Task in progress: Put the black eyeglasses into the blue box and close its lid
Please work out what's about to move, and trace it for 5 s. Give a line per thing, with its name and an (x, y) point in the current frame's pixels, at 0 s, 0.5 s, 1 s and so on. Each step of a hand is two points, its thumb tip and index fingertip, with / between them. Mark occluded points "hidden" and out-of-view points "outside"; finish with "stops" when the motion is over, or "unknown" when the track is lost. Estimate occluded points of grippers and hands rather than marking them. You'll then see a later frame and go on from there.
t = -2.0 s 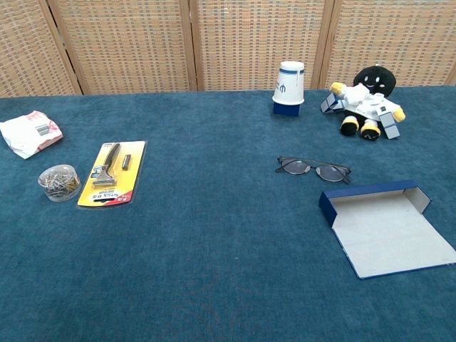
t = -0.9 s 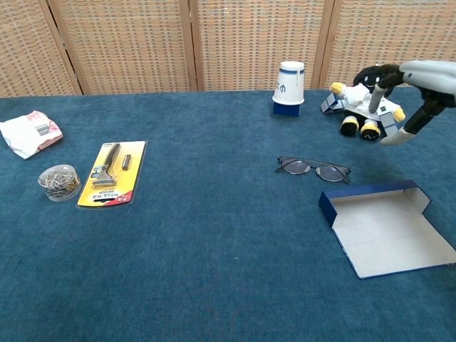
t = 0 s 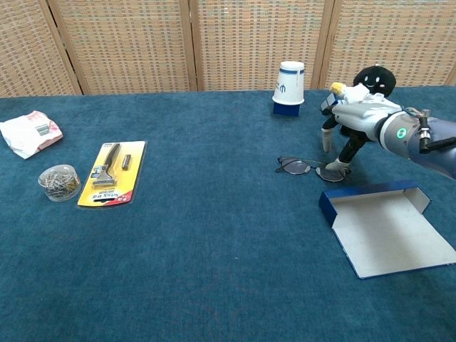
black eyeglasses: (313, 170) (313, 170) (313, 170) (314, 161) (313, 157) (324, 140) (371, 146) (432, 229) (403, 230) (387, 222) (385, 217)
five-fingered robot hand: (328, 167)/(327, 150) (320, 169)/(322, 155) (318, 172)/(319, 159) (317, 165)/(321, 157) (313, 158)/(318, 153) (324, 136)/(328, 131) (371, 141)/(375, 135) (442, 225)/(445, 219) (404, 227)/(408, 222) (392, 219)/(396, 213) (390, 213)/(394, 207)

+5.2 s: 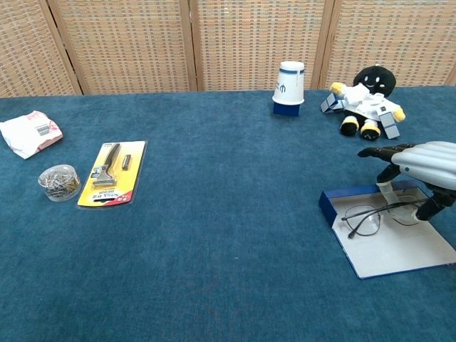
black eyeglasses: (386, 215) (383, 210) (385, 216) (385, 217) (385, 217) (385, 217) (385, 217) (381, 211) (373, 199) stops
blue box with lid: (385, 227) (385, 227) (385, 227) (385, 227) (385, 227) (385, 227) (385, 227) (381, 219) (372, 199) (372, 197) (379, 196)
five-fingered robot hand: (391, 212)/(395, 205) (388, 205)/(392, 199) (409, 211)/(382, 194) (409, 203)/(377, 164) (412, 239)/(377, 195) (416, 270)/(379, 227) (414, 274)/(380, 235) (406, 260)/(380, 229) (393, 228)/(378, 209) (391, 218)/(383, 204) (397, 210)/(394, 198)

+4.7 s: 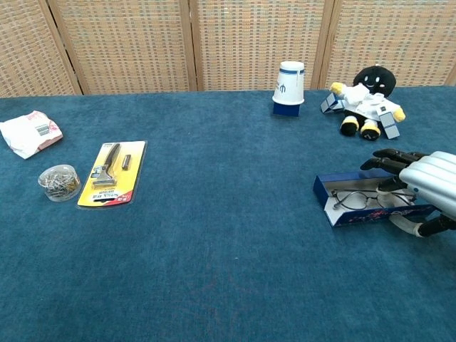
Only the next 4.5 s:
black eyeglasses: (375, 200) (374, 197) (378, 210) (378, 212) hidden hidden hidden hidden hidden hidden
blue box with lid: (373, 197) (384, 194) (388, 211) (383, 209) (379, 206) (380, 208) (380, 208) (381, 209) (384, 213) (387, 215)
five-fingered robot hand: (391, 217)/(388, 205) (400, 205)/(398, 194) (413, 209)/(409, 197) (400, 204)/(390, 188) (395, 199)/(363, 171) (403, 207)/(350, 140) (417, 228)/(354, 169) (398, 228)/(354, 183) (418, 215)/(366, 148) (430, 207)/(373, 126)

